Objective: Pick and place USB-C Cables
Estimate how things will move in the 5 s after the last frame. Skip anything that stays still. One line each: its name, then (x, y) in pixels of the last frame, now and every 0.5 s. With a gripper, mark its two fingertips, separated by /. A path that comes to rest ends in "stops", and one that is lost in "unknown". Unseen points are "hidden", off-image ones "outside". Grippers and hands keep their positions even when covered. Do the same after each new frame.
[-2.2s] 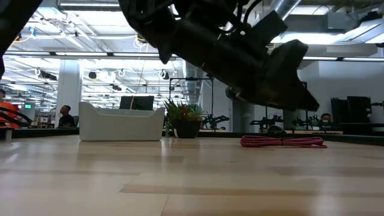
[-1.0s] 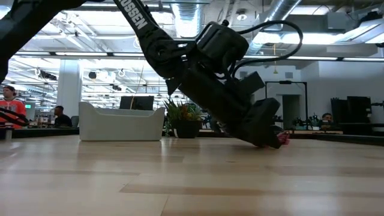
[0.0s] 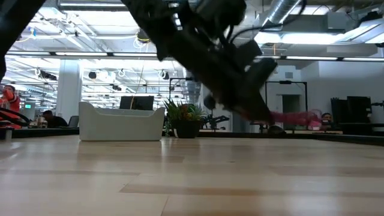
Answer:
coiled red braided USB-C cable: (282, 118) (226, 74) (171, 30) (138, 4) (132, 1) (133, 1) (134, 1) (136, 9) (139, 30) (142, 50) (137, 84)
robot's left gripper: (269, 122)/(270, 121) (215, 74)/(216, 74) (155, 36)/(156, 35) (145, 3)/(145, 2) outside outside outside (151, 5)/outside (127, 25)/(128, 9) (102, 39)/(102, 28) (98, 49)/(99, 39)
robot's right gripper: outside outside outside (242, 8)/(249, 25) (172, 3)/(179, 22) outside outside outside outside (145, 40)/(145, 40) (132, 79)/(132, 79)

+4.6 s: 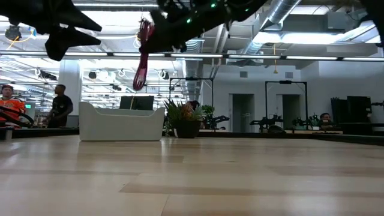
coiled red braided USB-C cable: (143, 55) (135, 91) (136, 102) (137, 106) (137, 107) hidden hidden hidden hidden hidden hidden
robot's left gripper: (101, 42)/(101, 31) (97, 52)/(98, 42) (92, 62)/(94, 52) (92, 62)/(94, 52) (92, 62)/(94, 52) (96, 56)/(98, 47) (102, 34)/(103, 27) (88, 51)/(87, 44) (87, 55)/(82, 45) (88, 60)/(83, 52) (88, 60)/(83, 52)
robot's right gripper: (141, 50)/(141, 50) (132, 86)/(132, 86) (133, 96)/(133, 96) (135, 106)/(136, 105) (128, 106)/(132, 103) (140, 71)/(146, 67) (205, 2)/(209, 11) (248, 5)/(252, 18) (255, 26)/(257, 40) (260, 78)/(268, 90) (258, 93)/(267, 103)

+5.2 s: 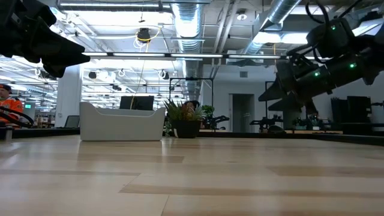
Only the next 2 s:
robot's right gripper: (258, 100)/(268, 109) (261, 119)/(272, 125) (268, 139)/(280, 142) stops

